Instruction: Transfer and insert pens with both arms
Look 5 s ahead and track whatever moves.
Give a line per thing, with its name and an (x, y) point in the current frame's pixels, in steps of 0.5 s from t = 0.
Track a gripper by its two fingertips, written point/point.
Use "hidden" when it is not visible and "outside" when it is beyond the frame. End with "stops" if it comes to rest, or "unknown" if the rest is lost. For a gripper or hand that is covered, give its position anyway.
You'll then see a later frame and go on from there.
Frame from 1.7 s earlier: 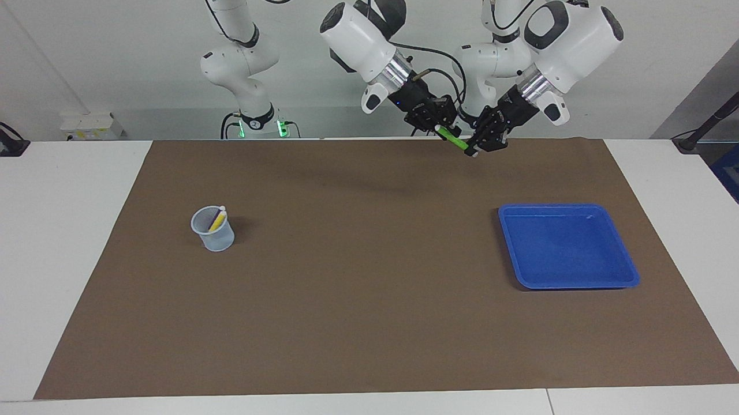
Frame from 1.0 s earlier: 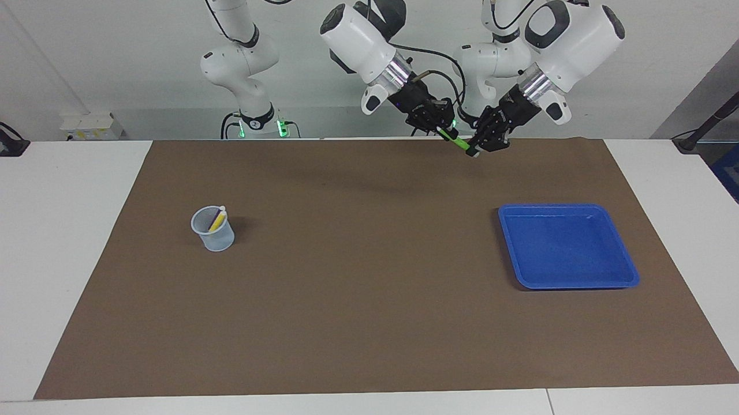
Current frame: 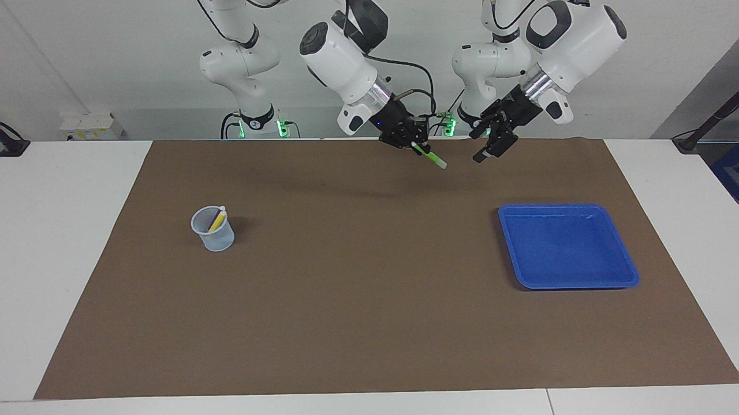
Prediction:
green pen: (430, 154) (362, 169) (283, 184) (247, 193) (215, 209) (209, 219) (215, 225) stops
robot's left gripper: (477, 160)/(473, 138) (514, 158)/(522, 145) (542, 150)/(567, 144) (572, 149)/(604, 144) (581, 154)/(615, 147) (575, 157)/(610, 152) (578, 165)/(614, 160) (572, 173)/(608, 168) (574, 171)/(611, 167) (571, 171)/(608, 167) (562, 170)/(601, 167)
robot's right gripper: (422, 153)/(428, 151) (361, 168)/(367, 166) (277, 185)/(284, 182) (241, 193)/(246, 189) (210, 209)/(214, 204) (206, 212)/(211, 207) (198, 216)/(213, 201) (197, 217)/(223, 193) (206, 200)/(239, 180) (198, 167)/(237, 152) (220, 164)/(260, 152)

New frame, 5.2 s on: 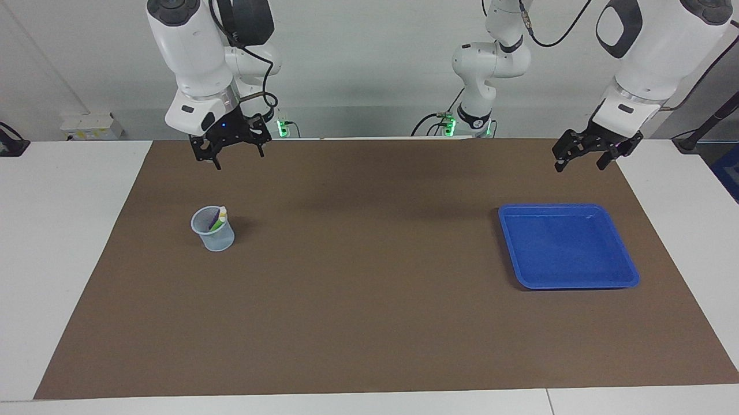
robot's right gripper: (221, 166)/(260, 155) (233, 176)/(271, 164) (220, 179)/(259, 168) (210, 178)/(250, 168) (194, 177)/(235, 168) (190, 178)/(232, 169) (183, 176)/(225, 168) (166, 173)/(208, 167) stops

